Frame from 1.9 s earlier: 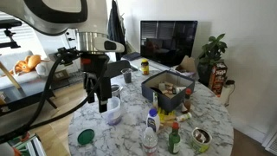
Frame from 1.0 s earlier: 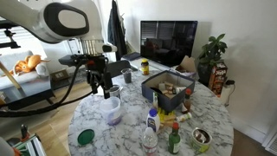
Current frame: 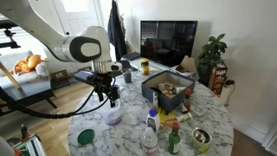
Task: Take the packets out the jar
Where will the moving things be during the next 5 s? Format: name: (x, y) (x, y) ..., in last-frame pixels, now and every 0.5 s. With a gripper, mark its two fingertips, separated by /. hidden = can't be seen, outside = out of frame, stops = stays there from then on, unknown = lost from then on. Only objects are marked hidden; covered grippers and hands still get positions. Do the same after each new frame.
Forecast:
clear plastic jar with purple base: (111, 111) (112, 111) (112, 111) (112, 111) (110, 111) (110, 102) (108, 92) (109, 87) (112, 78) (116, 64) (117, 44)
wide red packet: (115, 118) (115, 118) (115, 118) (115, 118) (114, 118) (115, 109) (115, 99) (119, 92) (121, 84) (124, 69) (122, 61)
narrow crumpled red packet: (113, 120) (113, 120) (113, 120) (113, 120) (112, 120) (113, 111) (113, 102) (117, 95) (121, 86) (126, 70) (123, 55)
gripper: (113, 107)/(102, 102) (116, 108)/(106, 102) (119, 111)/(110, 106) (117, 115)/(113, 113) (114, 113)/(114, 113) (112, 97)/(112, 97) (108, 83)/(108, 83) (111, 78)/(111, 79) (109, 66)/(109, 67) (110, 52)/(110, 53) (106, 34)/(107, 35)

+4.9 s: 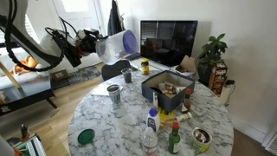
clear plastic jar with purple base: (116, 47) (121, 28) (123, 41) (126, 56) (126, 67) (126, 73) (125, 82) (124, 89) (121, 93) (119, 97) (121, 98)
wide red packet: (123, 52) (117, 115) (122, 115) stops
narrow crumpled red packet: (126, 50) (111, 83) (106, 115) stops
gripper: (107, 36)/(108, 37) (109, 20)/(110, 21) (112, 32)/(113, 33) (118, 48)/(118, 49) (123, 56)/(123, 57) (124, 65)/(123, 65) (127, 76)/(126, 76) (127, 84)/(126, 84) (124, 91)/(124, 91) (122, 95)/(121, 95) (124, 98)/(124, 98)

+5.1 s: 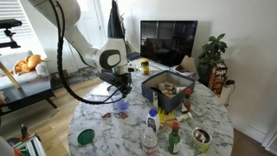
clear plastic jar with purple base: (121, 98) (125, 100) (126, 100) (126, 100) (126, 100) (126, 100) (126, 100) (126, 100) (127, 102) stops
patterned silver cup: (114, 94) (114, 94) (114, 94) (114, 94) (114, 94) (114, 94) (114, 94) (114, 94) (114, 94) (114, 95) (116, 87)
gripper: (125, 98)/(124, 98) (130, 101)/(129, 101) (134, 99)/(131, 97) (129, 89)/(123, 83) (123, 87)/(117, 80) (117, 89)/(113, 82) (113, 91)/(110, 83) (115, 95)/(111, 87) (115, 97)/(113, 92) (114, 95)/(113, 94) (115, 88)/(115, 88)

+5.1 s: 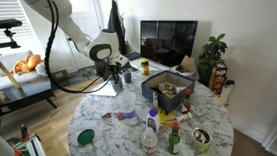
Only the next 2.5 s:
patterned silver cup: (116, 84) (127, 73) (125, 84) (125, 90) (126, 97) (126, 103)
gripper: (117, 84)/(116, 83) (127, 74)/(127, 73) (126, 83)/(126, 83) (125, 95)/(124, 93) (132, 94)/(127, 86) (134, 86)/(127, 77)

